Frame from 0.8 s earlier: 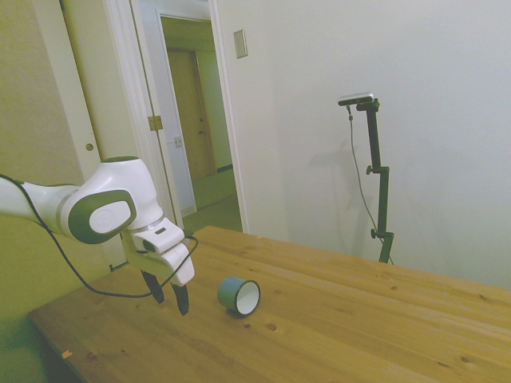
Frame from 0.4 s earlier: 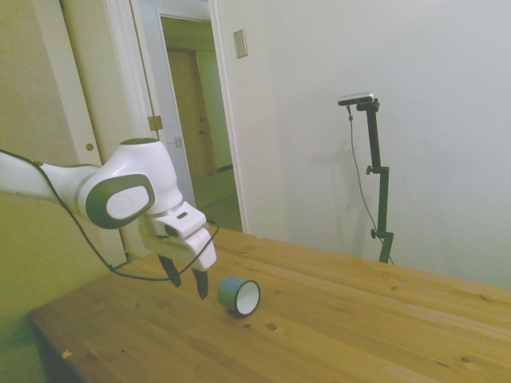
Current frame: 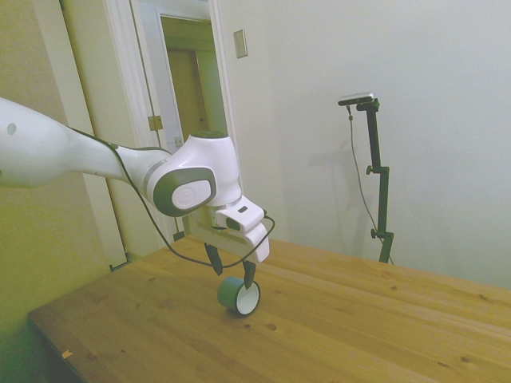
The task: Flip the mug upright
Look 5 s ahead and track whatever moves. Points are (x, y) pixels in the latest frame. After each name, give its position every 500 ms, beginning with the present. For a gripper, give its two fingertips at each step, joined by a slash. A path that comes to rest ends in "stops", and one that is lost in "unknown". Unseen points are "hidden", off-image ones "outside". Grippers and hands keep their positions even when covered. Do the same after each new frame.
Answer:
teal enamel mug: (239, 296) (239, 296) (239, 296) (239, 296) (239, 296) (239, 296) (238, 295) (236, 294) (231, 293) (234, 290) (237, 283)
gripper: (238, 284)/(213, 271) (251, 285)/(225, 270) (250, 293)/(225, 274) (244, 295)/(221, 274) (240, 296)/(219, 273) (234, 292)/(214, 269) (231, 290)/(212, 266) (231, 292)/(212, 269) (226, 287)/(215, 273) (225, 282)/(221, 277) (227, 270)/(227, 270)

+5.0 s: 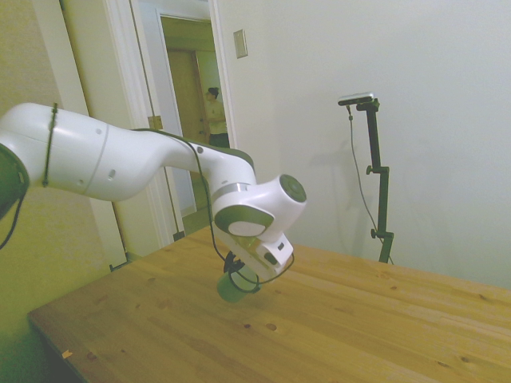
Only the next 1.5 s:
teal enamel mug: (238, 284) (228, 275) (230, 286) (236, 299)
gripper: (227, 272)/(227, 272) (215, 267)/(215, 267) (219, 278)/(219, 278) (226, 294)/(226, 294)

